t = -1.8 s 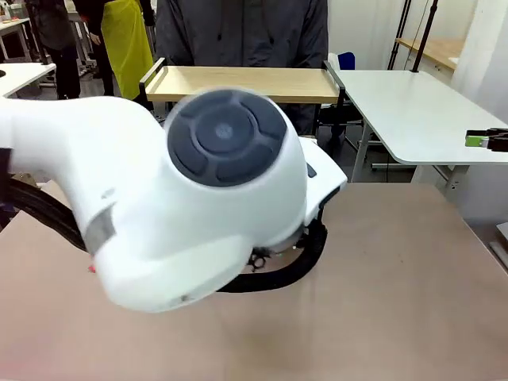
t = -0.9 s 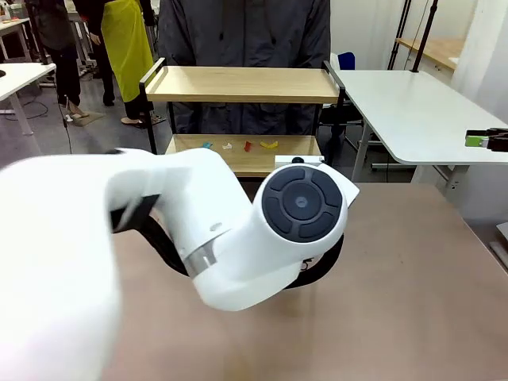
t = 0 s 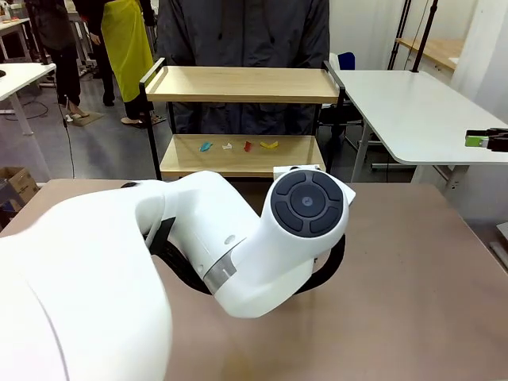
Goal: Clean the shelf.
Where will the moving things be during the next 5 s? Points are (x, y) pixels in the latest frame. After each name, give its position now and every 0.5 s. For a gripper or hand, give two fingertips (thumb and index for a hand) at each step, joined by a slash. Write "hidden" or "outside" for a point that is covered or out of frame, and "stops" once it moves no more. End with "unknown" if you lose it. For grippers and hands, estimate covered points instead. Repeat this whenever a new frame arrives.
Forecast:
turquoise microfiber duster: hidden hidden hidden hidden (199, 217) (183, 215) (187, 209) (207, 197) (215, 192) (179, 191) (160, 196)
robot's left gripper: (306, 246)/(300, 247) (278, 245)/(272, 246) (231, 244)/(225, 245) (221, 245)/(215, 246) (193, 242)/(186, 243) (177, 234)/(170, 235) (183, 224)/(177, 225) (197, 197)/(191, 198) (204, 198)/(199, 199) (122, 185)/(118, 185) (109, 189)/(105, 188)

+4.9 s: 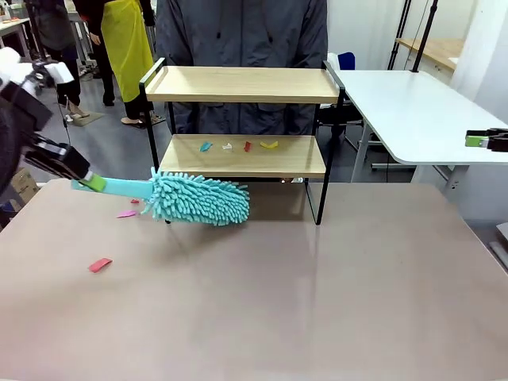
turquoise microfiber duster: (161, 196) (154, 195) (141, 197) (104, 207) (96, 213) (96, 216) (96, 216) (102, 213) (114, 215) (128, 219) (133, 220)
human hand: outside outside outside outside outside outside (235, 124)/(227, 129) (237, 121)/(237, 127) (239, 123)/(239, 131) (241, 127)/(239, 138) (243, 129)/(239, 141)
robot's left gripper: (103, 186)/(99, 186) (114, 190)/(110, 190) (56, 183)/(53, 182) outside outside outside outside outside (21, 173)/(23, 171) (37, 180)/(39, 178) (36, 179)/(37, 177)

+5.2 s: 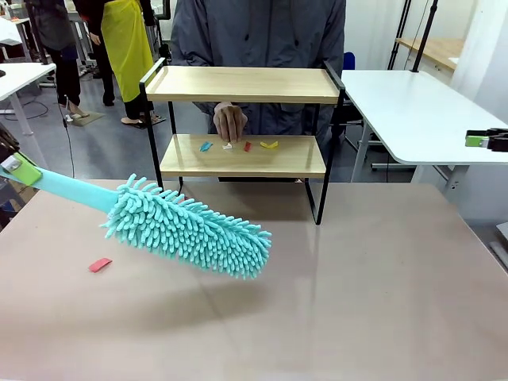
turquoise microfiber duster: (133, 220) (133, 220) (152, 203) (198, 160) (233, 134) (255, 128) (259, 131) (265, 134) (271, 137) (253, 138) (200, 137)
robot's left gripper: (36, 179)/(37, 177) (36, 179)/(37, 177) (44, 178)/(45, 176) (113, 149)/(112, 148) (177, 132)/(173, 132) (207, 133)/(203, 132) (220, 138)/(215, 138) (241, 141)/(236, 141) (247, 153)/(241, 153) (230, 158)/(224, 159) (185, 155)/(178, 155)

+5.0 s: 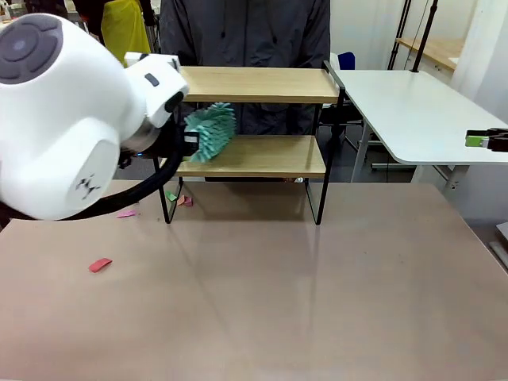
turquoise microfiber duster: (200, 137) (165, 132) (167, 128) (177, 133) (155, 149) (162, 133) (183, 132) (177, 163) (126, 218) (111, 223) (106, 224)
yellow paper scrap: hidden (174, 155) (172, 154) (172, 155) hidden (140, 210) (140, 210) (140, 210) hidden hidden hidden
robot's left gripper: (185, 155)/(178, 155) (149, 145)/(141, 145) (143, 133)/(135, 132) (162, 148)/(154, 147) (134, 175)/(126, 174) (129, 154)/(120, 152) (153, 131)/(145, 129) (109, 156)/(104, 153) (28, 196)/(26, 192) (4, 182)/(3, 179) (1, 185)/(0, 182)

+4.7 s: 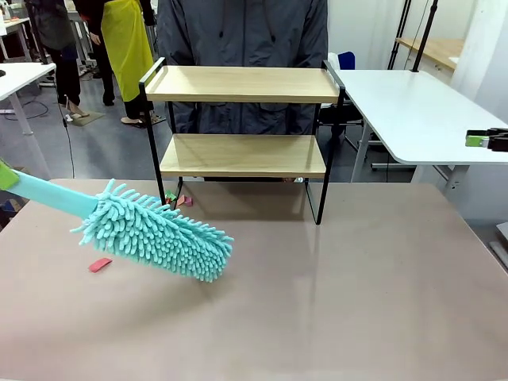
turquoise microfiber duster: (109, 223) (105, 225) (106, 224) (131, 211) (166, 209) (190, 212) (195, 213) (203, 215) (204, 215) (206, 216) (212, 212)
robot's left gripper: (10, 183)/(9, 179) (0, 185)/outside (0, 185)/outside (25, 179)/(24, 176) (77, 184)/(77, 180) (93, 179)/(95, 175) (92, 184)/(93, 180) (111, 183)/(112, 179) stops
robot's right gripper: (466, 136)/(466, 141) (466, 136)/(466, 140) (466, 136)/(466, 140) (459, 128)/(465, 134) (417, 135)/(444, 148) (365, 166)/(380, 186) (368, 161)/(386, 181) (344, 185)/(353, 207) (321, 201)/(327, 222) (320, 204)/(330, 223) (315, 215)/(329, 233)

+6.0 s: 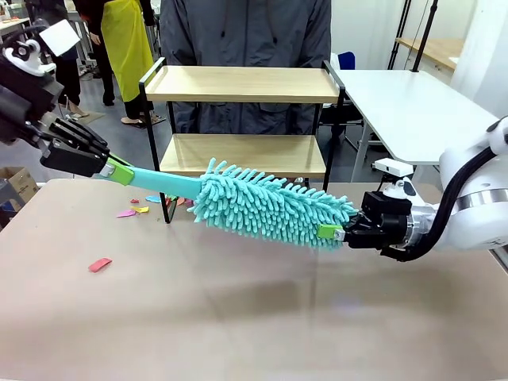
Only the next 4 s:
turquoise microfiber duster: (225, 203) (223, 205) (224, 205) (226, 205) (227, 206) (227, 206) (228, 190) (250, 107) (300, 18)
robot's left gripper: (129, 177)/(130, 174) (127, 178)/(127, 174) (127, 178)/(128, 174) (119, 186)/(124, 163) (63, 155)/(73, 133) outside outside stops
robot's right gripper: (300, 215)/(311, 227) (297, 221)/(303, 228) (298, 221)/(301, 225) (298, 221)/(300, 224) (298, 222)/(300, 226) (298, 222)/(300, 226) (298, 220)/(301, 224) (317, 139)/(319, 144) (384, 24)/(382, 28)

